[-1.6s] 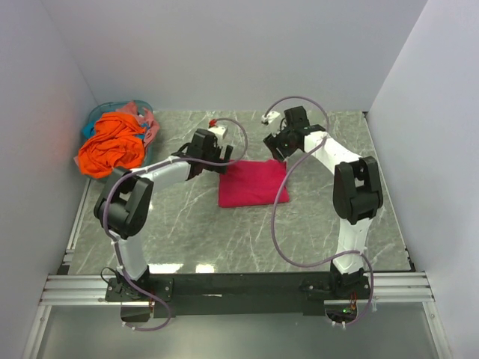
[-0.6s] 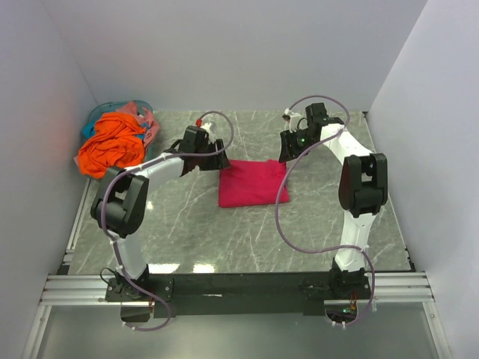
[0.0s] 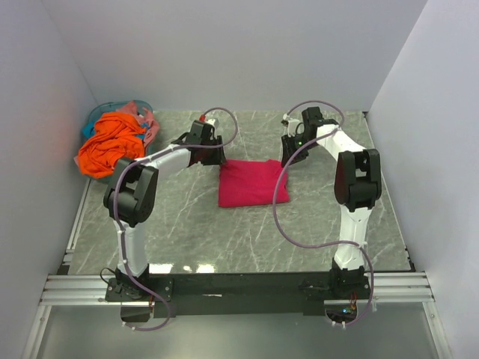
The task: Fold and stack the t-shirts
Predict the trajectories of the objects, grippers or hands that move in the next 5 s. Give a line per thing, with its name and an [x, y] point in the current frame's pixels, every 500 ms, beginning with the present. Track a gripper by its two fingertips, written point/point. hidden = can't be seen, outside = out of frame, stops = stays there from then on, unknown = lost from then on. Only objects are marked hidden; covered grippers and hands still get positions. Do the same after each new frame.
folded crimson t-shirt: [253, 182] [252, 181] [251, 180] [251, 177] [251, 177] [251, 177] [251, 177] [259, 174] [298, 156] [330, 148] [334, 148]
robot's left gripper: [219, 163]/[226, 162] [220, 160]/[220, 160] [216, 160]/[216, 160] [214, 159]/[216, 159] [188, 151]/[202, 147] [170, 153]/[189, 148] [172, 171]/[191, 166] [174, 174]/[192, 169] stops
robot's right gripper: [282, 166]/[285, 165] [282, 160]/[282, 160] [282, 160]/[282, 160] [277, 153]/[279, 152] [282, 150]/[292, 148] [275, 172]/[285, 172] [273, 176]/[278, 178] [279, 174]/[279, 174] [326, 159]/[326, 159] [355, 150]/[355, 150] [360, 149]/[370, 149]

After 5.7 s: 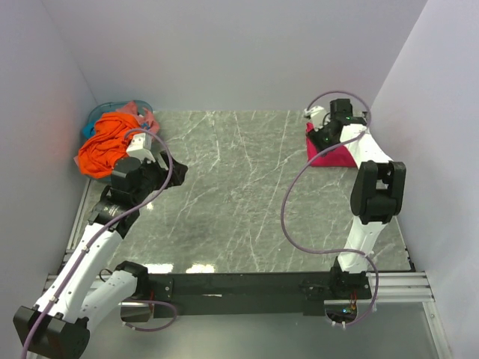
folded crimson t-shirt: [339, 147] [339, 147] [339, 147] [339, 147] [339, 147] [339, 143] [339, 139] stops
robot's left gripper: [165, 169]/[186, 167] [167, 170]/[187, 167] [173, 171]/[193, 169] [176, 170]/[195, 167] [177, 170]/[196, 168] [178, 172]/[197, 169] [181, 168]/[200, 164] [180, 164]/[199, 161] [179, 168]/[198, 166] [183, 172]/[201, 170] [184, 174]/[202, 171]
robot's right gripper: [320, 154]/[330, 146] [317, 166]/[323, 157] [306, 144]/[315, 138] [301, 144]/[312, 140] [308, 141]/[314, 138] [314, 136]/[314, 136] [317, 125]/[317, 125] [316, 124]/[323, 119] [338, 145]/[343, 137] [340, 160]/[343, 151] [318, 155]/[319, 149]

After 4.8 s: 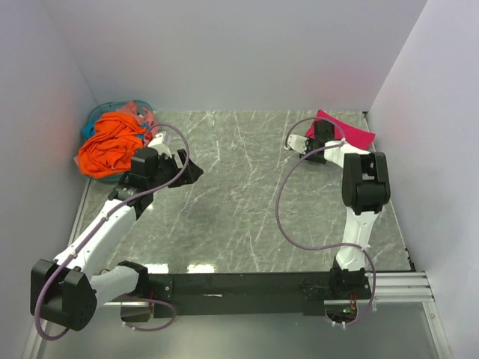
folded crimson t-shirt: [339, 138] [339, 137] [342, 140] [346, 144] stops
robot's left gripper: [184, 174]/[202, 171] [184, 174]/[202, 171] [185, 174]/[203, 171] [186, 175]/[204, 172] [186, 173]/[204, 171] [158, 144]/[182, 141] [146, 152]/[167, 144] [121, 131]/[138, 116] [126, 148]/[145, 134] [146, 150]/[166, 149] unknown
robot's right gripper: [319, 158]/[321, 150] [319, 152]/[319, 151] [330, 160]/[330, 160] [339, 164]/[339, 164] [341, 168]/[344, 156] [321, 141]/[332, 131] [298, 165]/[308, 159] [296, 169]/[306, 163] [297, 170]/[308, 164] [326, 142]/[351, 141] unknown

